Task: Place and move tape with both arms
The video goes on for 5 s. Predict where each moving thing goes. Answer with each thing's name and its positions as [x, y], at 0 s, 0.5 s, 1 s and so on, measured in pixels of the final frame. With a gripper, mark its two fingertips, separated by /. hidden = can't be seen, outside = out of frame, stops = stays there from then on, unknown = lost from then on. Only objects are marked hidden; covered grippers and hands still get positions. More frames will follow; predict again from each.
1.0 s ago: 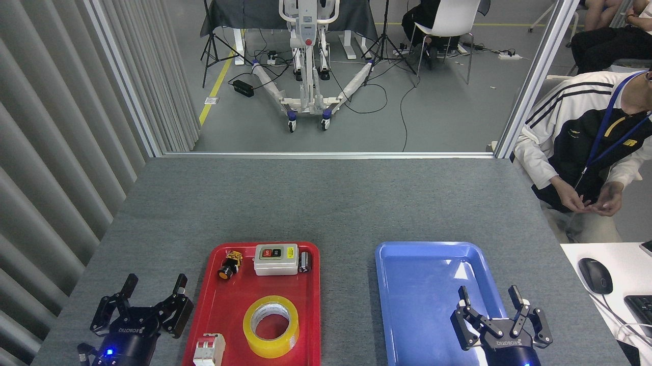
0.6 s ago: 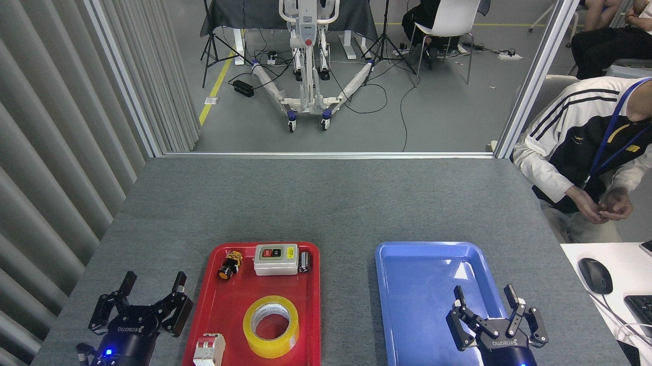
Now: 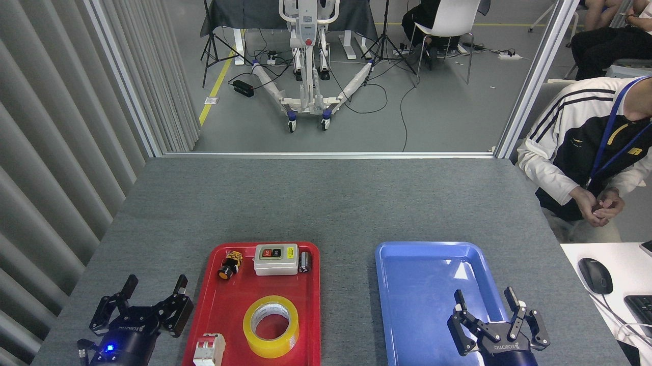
yellow tape roll: [271, 326] [271, 326] [271, 326] [271, 326] [271, 326] [275, 326] [307, 315] [357, 290] [366, 297] [373, 311] [384, 324]
robot's left gripper: [136, 275]/[182, 274] [181, 272]/[221, 275] [229, 272]/[265, 285] [236, 283]/[270, 300] [242, 295]/[268, 309] [259, 314]/[259, 314] [299, 287]/[299, 287] [352, 272]/[352, 272] [353, 282]/[353, 282] [362, 291]/[362, 291] [366, 294]/[377, 310]
robot's right gripper: [505, 288]/[458, 291] [499, 289]/[453, 294] [493, 292]/[448, 297] [492, 294]/[447, 299] [493, 297]/[447, 302] [492, 299]/[447, 304] [490, 298]/[445, 304] [461, 295]/[423, 321] [431, 307]/[403, 351] [386, 322]/outside [362, 344]/[360, 347]

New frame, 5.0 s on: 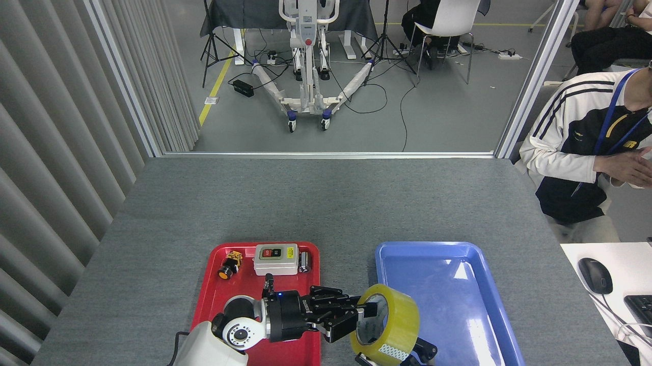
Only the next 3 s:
yellow tape roll: [385, 325] [395, 328] [456, 313] [469, 308] [455, 304] [420, 300] [420, 303]
robot's left gripper: [362, 292]/[377, 312] [315, 268]/[334, 284] [208, 258]/[247, 272] [180, 274]/[222, 277] [165, 267]/[207, 269] stops
robot's right gripper: [362, 345]/[360, 348] [369, 340]/[368, 340] [430, 318]/[429, 319] [468, 309]/[429, 316] [468, 301]/[425, 304] [471, 297]/[428, 299] [494, 285]/[448, 284]

